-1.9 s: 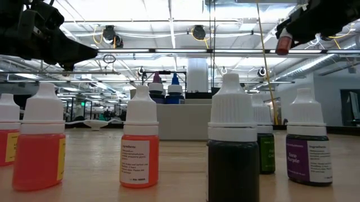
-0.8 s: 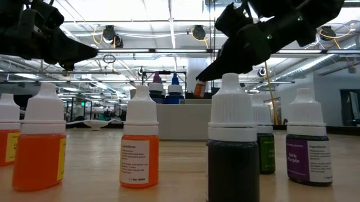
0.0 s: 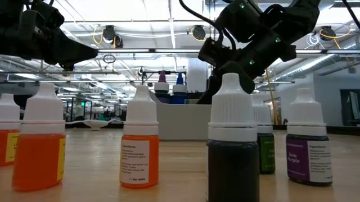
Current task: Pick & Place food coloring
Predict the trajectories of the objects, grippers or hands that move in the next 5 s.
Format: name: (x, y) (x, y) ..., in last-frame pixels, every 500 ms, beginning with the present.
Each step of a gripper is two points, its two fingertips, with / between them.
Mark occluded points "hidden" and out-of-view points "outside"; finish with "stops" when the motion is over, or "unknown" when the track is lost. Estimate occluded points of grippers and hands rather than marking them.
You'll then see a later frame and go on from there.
robot's left gripper: (99, 52)/(98, 51) (99, 52)/(98, 50) (99, 53)/(97, 52) (99, 54)/(98, 52) (99, 54)/(98, 53) (99, 54)/(98, 53) (99, 55)/(98, 54) (99, 54)/(98, 53) (99, 42)/(97, 40) (126, 5)/(125, 2) outside
robot's right gripper: (197, 107)/(197, 107) (197, 105)/(197, 105) (210, 66)/(210, 65) (218, 87)/(218, 87) (221, 93)/(221, 93) (221, 93)/(221, 93) (238, 39)/(238, 39) (266, 36)/(266, 36) (273, 44)/(273, 44) stops

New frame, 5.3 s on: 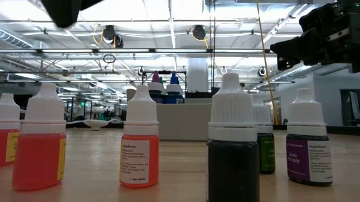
red bottle with yellow label: (6, 132) (6, 132) (6, 132) (6, 132) (6, 132) (7, 132) (8, 132) (10, 132) (10, 132) (44, 108) (130, 49)
robot's left gripper: (64, 30)/outside (43, 103)/outside (42, 117)/outside (28, 117)/outside (28, 117)/outside (30, 122)/outside (19, 140)/outside (28, 130)/outside (28, 130)/outside (15, 131)/outside (99, 72)/(88, 69)

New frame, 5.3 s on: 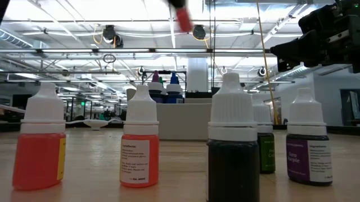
red bottle with yellow label: (181, 13) (209, 47) (210, 92) (210, 100) hidden hidden hidden hidden hidden hidden hidden
robot's left gripper: (186, 12)/(182, 8) (210, 60)/(210, 59) (211, 99)/(211, 100) (212, 99)/(211, 100) (210, 117)/(209, 118) (213, 116)/(210, 118) (190, 52)/(185, 48) outside (119, 50)/(119, 50) (113, 54)/(113, 54) (114, 55)/(113, 54)
robot's right gripper: (273, 49)/(273, 49) (273, 50)/(273, 50) (274, 51)/(274, 51) (274, 52)/(274, 52) (274, 52)/(274, 52) (274, 52)/(274, 52) (274, 52)/(274, 52) (273, 51)/(273, 51) (273, 53)/(273, 53) (274, 55)/(274, 55) (280, 42)/(280, 42)

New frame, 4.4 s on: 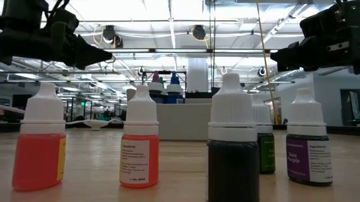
robot's right gripper: (274, 55)/(274, 55) (275, 48)/(275, 48) (290, 8)/(290, 8) outside outside outside outside outside outside outside outside

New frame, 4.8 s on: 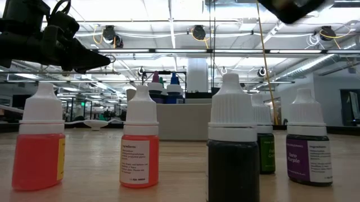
robot's right gripper: outside (207, 18)/(206, 20) (208, 78)/(207, 78) (203, 94)/(203, 94) (201, 98)/(202, 98) (198, 103)/(198, 103) (198, 106)/(198, 106) (197, 99)/(197, 99) (229, 47)/(229, 48) (267, 35)/(267, 35) (274, 30)/(274, 30)

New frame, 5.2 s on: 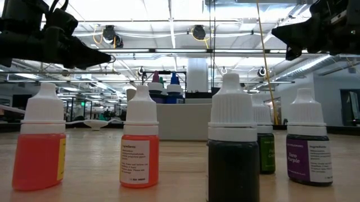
robot's left gripper: (113, 57)/(112, 57) (117, 35)/(116, 35) (85, 1)/(85, 1) outside outside outside outside outside outside outside outside
robot's right gripper: (274, 33)/(274, 33) (274, 39)/(274, 39) (274, 39)/(274, 39) (274, 40)/(274, 40) (274, 40)/(274, 40) (274, 42)/(274, 42) stops

